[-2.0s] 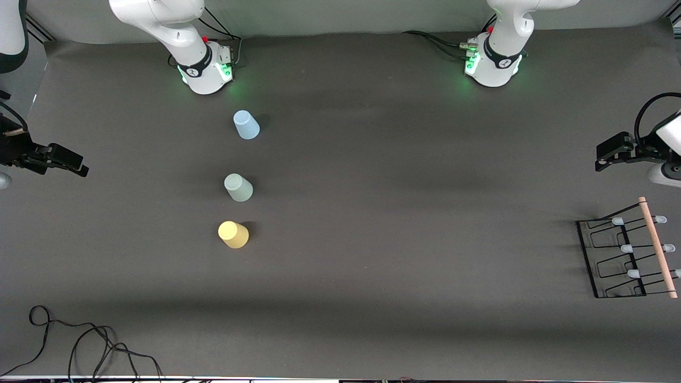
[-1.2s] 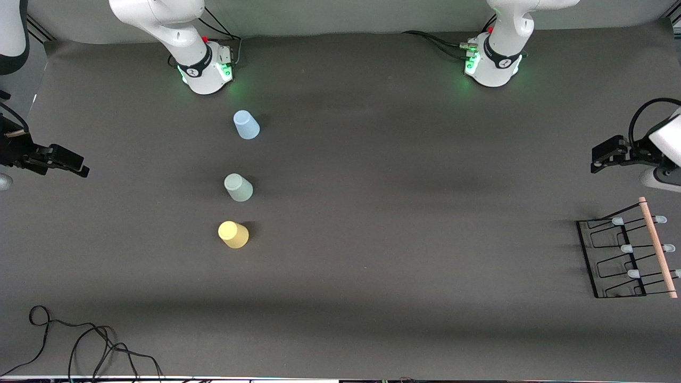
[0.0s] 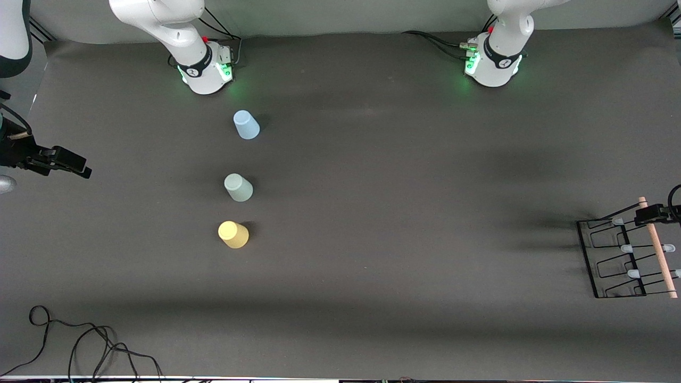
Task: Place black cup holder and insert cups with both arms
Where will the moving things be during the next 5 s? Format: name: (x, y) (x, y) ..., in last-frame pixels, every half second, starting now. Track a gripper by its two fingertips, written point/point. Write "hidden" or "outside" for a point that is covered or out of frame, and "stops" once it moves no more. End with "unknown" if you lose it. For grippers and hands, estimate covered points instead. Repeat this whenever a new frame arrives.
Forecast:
black wire cup holder with wooden handle: (626, 253) (626, 253) (627, 253) (624, 252) (618, 253) (569, 245) (515, 235) (449, 218) (391, 198) (362, 186) (358, 186)
robot's left gripper: (638, 221)/(680, 224) (638, 241)/(678, 242) (637, 250)/(663, 251) (647, 250)/(657, 250) (642, 251)/(649, 251) (603, 243)/(610, 243) (531, 234)/(538, 234) (455, 214)/(461, 213) (388, 188)/(393, 187) (361, 178)/(366, 178) (350, 179)/(355, 179)
robot's right gripper: (51, 172)/(88, 175) (53, 170)/(90, 175) (58, 169)/(95, 174) (64, 168)/(99, 175) (91, 162)/(124, 176) (131, 170)/(161, 185) (162, 195)/(191, 208) (199, 213)/(227, 224) (206, 222)/(233, 230) (204, 222)/(231, 230) (197, 222)/(224, 230)

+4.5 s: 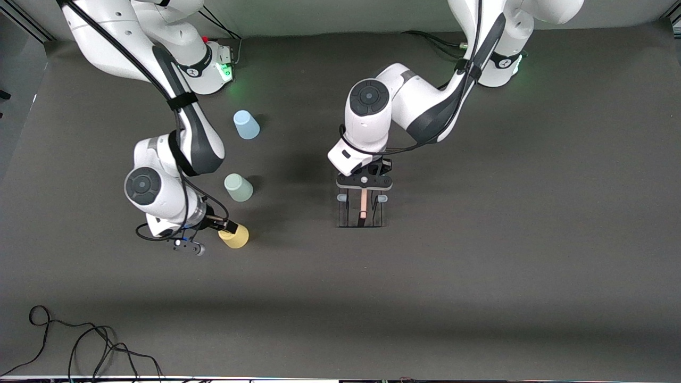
yellow cup: (233, 234) (233, 234) (233, 234) (233, 234) (232, 233) (238, 225) (264, 214) (300, 207) (316, 201) (326, 200) (333, 200)
robot's left gripper: (361, 177)/(366, 178) (350, 180)/(355, 179) (348, 178)/(353, 178) (346, 176)/(351, 176) (340, 176)/(359, 176) (338, 179)/(370, 179) (394, 194)/(431, 193) (493, 216)/(533, 212) (554, 212)/(596, 209) (585, 196)/(631, 195) (582, 182)/(627, 184)
robot's right gripper: (204, 222)/(231, 230) (197, 222)/(224, 230) (211, 230)/(237, 238) (214, 231)/(239, 238) (220, 231)/(238, 236) (215, 218)/(234, 225) (252, 204)/(271, 215) (286, 202)/(304, 214) (307, 189)/(325, 200) (315, 192)/(333, 203) (313, 192)/(336, 207)

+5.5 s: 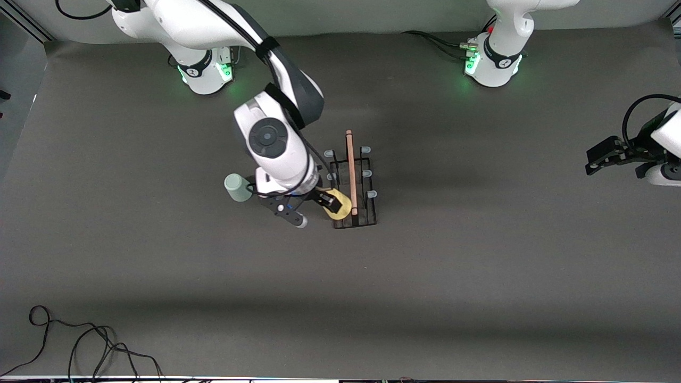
pale green cup: (238, 187) hidden hidden (238, 187) (238, 187) (239, 188) (241, 186) (257, 172) (289, 160) (310, 159) (327, 159)
robot's left gripper: (590, 171)/(636, 174) (582, 164)/(628, 167) (593, 160)/(639, 162) (594, 159)/(641, 161) (590, 159)/(636, 162) (589, 160)/(635, 162) (585, 160)/(631, 163) (580, 159)/(626, 162) stops
robot's right gripper: (306, 193)/(333, 209) (242, 194)/(273, 205) (206, 196)/(237, 202) (217, 193)/(244, 198) (218, 188)/(245, 193) (225, 187)/(246, 191) (227, 188)/(246, 190) (238, 171)/(257, 175) (279, 151)/(298, 158) (305, 151)/(323, 159) (315, 154)/(333, 162)

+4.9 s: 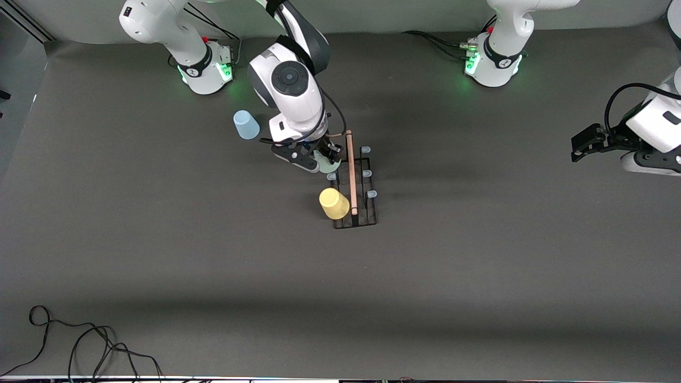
robot's right gripper: (313, 153)/(331, 161) (313, 153)/(336, 164) (312, 153)/(339, 165) (260, 156)/(292, 169) (149, 167)/(184, 174) (77, 169)/(113, 176) (65, 169)/(102, 176) (65, 169)/(102, 176) (62, 174)/(96, 181) stops

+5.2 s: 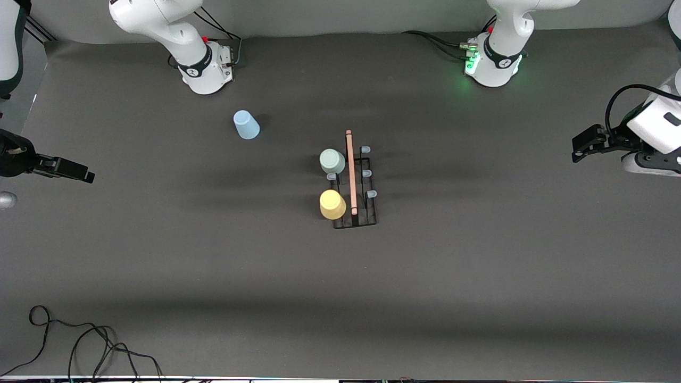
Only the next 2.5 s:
robot's right gripper: (56, 173)/(92, 179) (54, 173)/(92, 177) (50, 171)/(88, 175) (46, 171)/(85, 174) (36, 167)/(75, 170) (31, 163)/(71, 166)

